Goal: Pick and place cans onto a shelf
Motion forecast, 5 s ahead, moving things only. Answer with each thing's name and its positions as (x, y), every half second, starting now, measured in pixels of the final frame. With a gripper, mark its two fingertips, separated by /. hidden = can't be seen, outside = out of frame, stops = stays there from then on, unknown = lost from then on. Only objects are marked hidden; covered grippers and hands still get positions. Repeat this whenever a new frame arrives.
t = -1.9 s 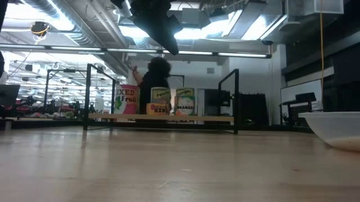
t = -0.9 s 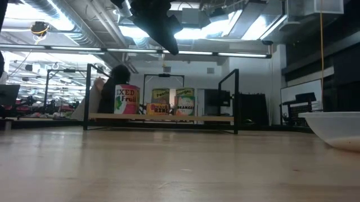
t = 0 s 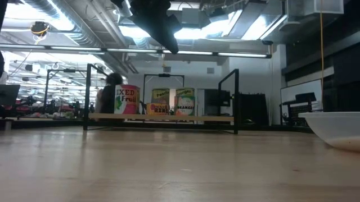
tall teal and yellow tomato can: hidden hidden (256, 58) (238, 73) (218, 70) (204, 59) (211, 75) (214, 88) (213, 94) (211, 99) (211, 101)
robot's left gripper: (176, 52)/(173, 51) (164, 24)/(161, 22) (158, 20)/(155, 17) stops
robot's right gripper: outside outside (291, 23)/(291, 23) (244, 47)/(244, 47) (231, 52)/(231, 52) (210, 39)/(210, 39) (217, 62)/(217, 62) (216, 75)/(216, 75) (216, 78)/(216, 78) (212, 80)/(212, 80) (211, 89)/(211, 89)

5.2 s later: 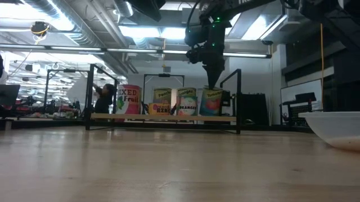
robot's left gripper: (159, 19)/(156, 17) (159, 19)/(156, 17) (159, 19)/(156, 17) (159, 19)/(156, 17) (159, 19)/(156, 17) (149, 16)/(146, 13) (94, 19)/(88, 14) (80, 35)/(72, 30) (86, 36)/(79, 31) stops
robot's right gripper: (211, 89)/(211, 89) (210, 89)/(211, 89) (207, 89)/(208, 89) (206, 89)/(207, 89) (204, 89)/(205, 89) (202, 70)/(203, 70) (207, 18)/(207, 20) outside outside outside outside

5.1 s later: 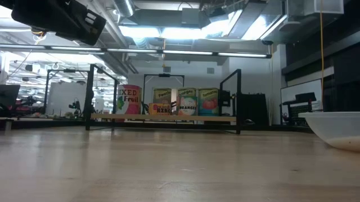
short pink diced tomato can: hidden hidden hidden hidden hidden hidden hidden (209, 50) (211, 75) (215, 94) (218, 101)
robot's left gripper: (86, 36)/(78, 33) (91, 39)/(84, 36) (90, 38)/(82, 36) (90, 38)/(82, 36) (90, 39)/(82, 36) (90, 39)/(83, 36) (96, 29)/(89, 26) (100, 21)/(93, 17) (101, 21)/(94, 18) (107, 26)/(102, 22) (111, 29)/(106, 25)
robot's right gripper: outside outside outside outside outside outside outside (260, 3)/(259, 4) (205, 62)/(205, 62) (224, 87)/(224, 87) (220, 93)/(219, 93)

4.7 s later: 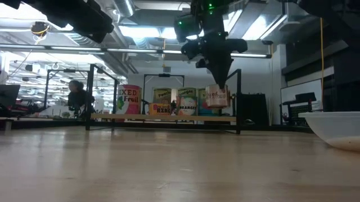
short pink diced tomato can: (217, 96) (218, 105) (217, 107) (215, 107) (214, 107) (213, 107) stops
robot's left gripper: (111, 28)/(106, 25) (111, 29)/(106, 25) (111, 29)/(106, 25) (111, 29)/(106, 25) (111, 29)/(106, 25) (111, 29)/(106, 25) (111, 29)/(106, 25) (144, 6)/(142, 3) outside (100, 5)/(98, 2) (94, 27)/(92, 25)
robot's right gripper: (222, 88)/(221, 88) (224, 100)/(224, 100) (222, 102)/(222, 102) (220, 102)/(220, 102) (220, 102)/(218, 102) (220, 100)/(217, 100) (215, 86)/(213, 86) (201, 43)/(199, 44) outside (279, 1)/(276, 4) (296, 6)/(292, 9)

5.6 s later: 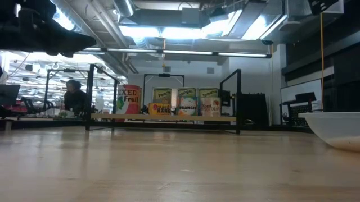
robot's left gripper: (96, 41)/(94, 40) (96, 39)/(94, 38) (93, 50)/(90, 48) stops
robot's right gripper: outside outside outside outside/(302, 2) (289, 28)/(285, 30) (301, 26)/(297, 28) (296, 40)/(292, 42) (293, 45)/(289, 47) stops

